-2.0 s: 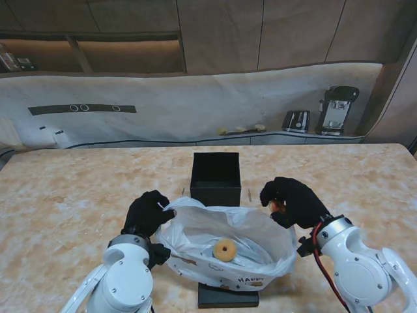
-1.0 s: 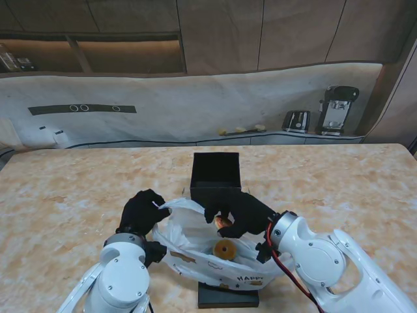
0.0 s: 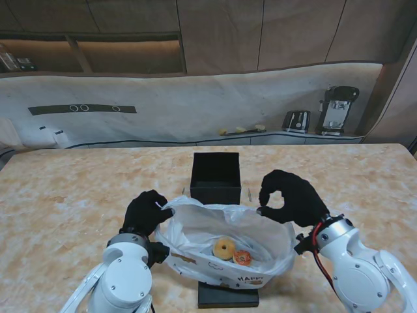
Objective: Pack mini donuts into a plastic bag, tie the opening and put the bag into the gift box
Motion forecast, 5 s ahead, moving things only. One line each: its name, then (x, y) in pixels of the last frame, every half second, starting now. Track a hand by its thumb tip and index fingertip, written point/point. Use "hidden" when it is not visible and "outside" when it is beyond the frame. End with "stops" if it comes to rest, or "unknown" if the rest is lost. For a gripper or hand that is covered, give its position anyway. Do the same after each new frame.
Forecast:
white printed plastic bag: (225, 243) (226, 243) (227, 243) (226, 244) (225, 245) (223, 246) (221, 247) (217, 249) (215, 249) stops
plain yellow mini donut: (223, 248) (223, 248) (223, 248) (223, 248) (223, 248) (223, 248) (223, 249) (222, 250) (222, 250) (219, 248) (215, 244)
red-iced mini donut: (242, 258) (242, 258) (242, 258) (242, 259) (242, 259) (242, 259) (241, 259) (240, 258) (239, 258) (236, 255) (231, 252)
left hand: (173, 212)/(166, 203) (173, 212)/(166, 203) (173, 213)/(167, 204) (174, 214)/(167, 205) (175, 215)/(167, 205) (175, 216)/(169, 206) (178, 219)/(172, 209) (183, 224)/(179, 213) (189, 228)/(188, 215) (198, 229)/(198, 216) (208, 227)/(208, 214)
right hand: (259, 211)/(263, 204) (299, 223)/(305, 218) (300, 243)/(306, 239) (291, 247)/(296, 242) (281, 251)/(286, 245) (268, 256)/(273, 250) (257, 259)/(257, 249) (250, 255)/(243, 235) (246, 252)/(236, 221) (237, 251)/(228, 214) (226, 249)/(217, 208)

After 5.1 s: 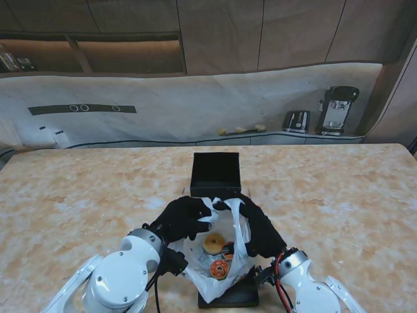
white printed plastic bag: (214, 248) (212, 247) (210, 246) (209, 245) (208, 243) (208, 242) stops
left hand: (210, 226)/(210, 213) (217, 228)/(215, 215) (223, 231)/(221, 216) (225, 227)/(223, 211) (212, 217)/(211, 202) (202, 223)/(205, 208) (205, 239)/(210, 226) (212, 242)/(214, 228) (215, 244)/(216, 228) (215, 243)/(216, 224) (216, 239)/(216, 218)
right hand: (224, 249)/(215, 207) (225, 241)/(216, 207) (225, 231)/(217, 207) (226, 228)/(219, 207) (224, 222)/(219, 210) (225, 220)/(219, 211) (225, 219)/(219, 210) (223, 217)/(213, 209) stops

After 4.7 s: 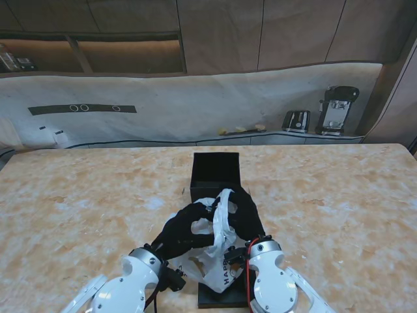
white printed plastic bag: (209, 240) (208, 239) (207, 237) (207, 235) (206, 234) (208, 232) (211, 231) (212, 228) (214, 228) (216, 228) (218, 229)
left hand: (214, 239)/(216, 219) (218, 238)/(217, 218) (225, 231)/(216, 212) (238, 227)/(218, 210) (217, 222)/(212, 207) (208, 217)/(205, 202) (200, 210)/(198, 198) (192, 206)/(190, 196) (190, 211)/(188, 201) (190, 217)/(185, 208) (189, 221)/(183, 214)
right hand: (220, 217)/(210, 209) (220, 216)/(209, 208) (221, 212)/(211, 203) (223, 210)/(214, 202) (219, 213)/(216, 199) (222, 214)/(223, 201) (227, 215)/(231, 203) (233, 216)/(240, 205) (240, 213)/(246, 205) (247, 210)/(251, 203) (250, 210)/(255, 204)

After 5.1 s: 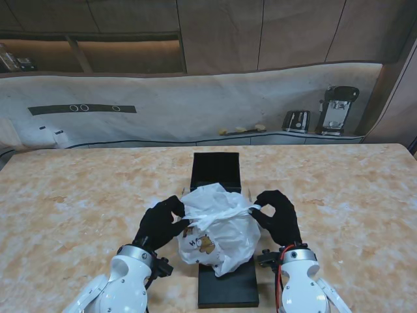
white printed plastic bag: (218, 229) (219, 230) (218, 229) (212, 230) (215, 232) (215, 235) (216, 240) (216, 245) (216, 249) (216, 245) (216, 236)
left hand: (189, 222)/(183, 215) (188, 224)/(181, 217) (186, 225)/(184, 212) (181, 224)/(181, 211) (187, 227)/(188, 215) (192, 233)/(192, 220) (194, 239)/(193, 227) (195, 245)/(192, 234) (196, 248)/(193, 237) (195, 246)/(191, 235) (193, 243)/(189, 231)
right hand: (251, 211)/(255, 204) (253, 212)/(257, 207) (255, 213)/(257, 206) (256, 217)/(255, 199) (237, 234)/(226, 196) (223, 250)/(208, 208) (213, 264)/(198, 221) (212, 273)/(197, 231) (213, 277)/(200, 237) (215, 267)/(203, 234) (216, 249)/(206, 225)

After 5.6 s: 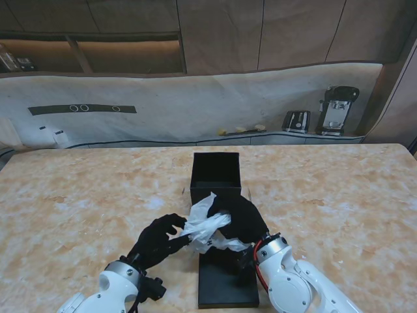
white printed plastic bag: (216, 225) (218, 216) (222, 201) (223, 175) (222, 163) (220, 166) (218, 169) (216, 173) (214, 177) stops
left hand: (190, 239)/(186, 226) (194, 234)/(189, 217) (188, 232)/(185, 214) (178, 230)/(173, 214) (176, 230)/(171, 215) (175, 229)/(170, 215) (174, 228)/(169, 214) (173, 227)/(168, 214) (171, 226)/(166, 213) stops
right hand: (218, 228)/(209, 215) (225, 219)/(215, 206) (230, 205)/(219, 192) (232, 178)/(221, 164) (228, 163)/(219, 150) (225, 165)/(216, 153) (221, 167)/(212, 156) (217, 172)/(209, 160) (213, 181)/(204, 167) (211, 182)/(200, 169) (207, 178)/(195, 164)

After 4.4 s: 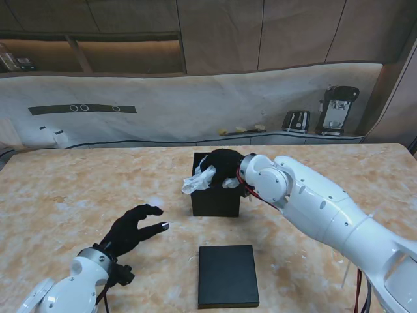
right hand: (211, 183)/(201, 170) (208, 179)/(195, 165) (205, 173)/(194, 155) (212, 155)/(210, 138) (229, 165)/(223, 160) (220, 173)/(214, 171) (217, 179)/(211, 177) (216, 186)/(209, 183) (215, 188)/(208, 185) (216, 183)/(209, 181) (219, 168)/(210, 166)

